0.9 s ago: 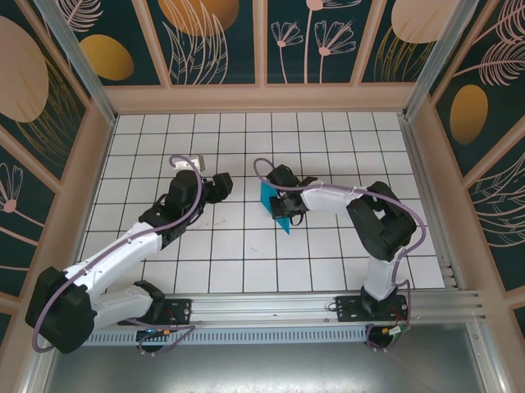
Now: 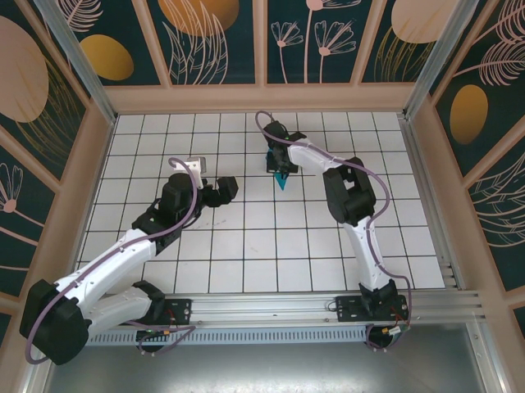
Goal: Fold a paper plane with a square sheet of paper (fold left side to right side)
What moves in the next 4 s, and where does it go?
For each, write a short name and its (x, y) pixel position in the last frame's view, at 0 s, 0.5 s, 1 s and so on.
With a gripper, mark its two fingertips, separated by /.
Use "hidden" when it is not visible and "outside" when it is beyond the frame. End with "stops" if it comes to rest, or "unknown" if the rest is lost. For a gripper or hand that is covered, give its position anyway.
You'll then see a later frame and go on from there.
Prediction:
robot's left gripper: (207, 181)/(233, 179) (207, 181)/(233, 179) (204, 182)/(230, 179) (196, 177)/(222, 172) (151, 169)/(181, 159) (134, 188)/(164, 179) (139, 183)/(169, 178) (135, 182)/(165, 175) (135, 182)/(165, 175)
robot's right gripper: (280, 170)/(281, 170) (279, 170)/(281, 170) (280, 173)/(284, 173) (279, 165)/(289, 165) (334, 157)/(361, 163) (368, 182)/(394, 193) (359, 179)/(386, 186) (356, 177)/(383, 182) (355, 176)/(383, 181)

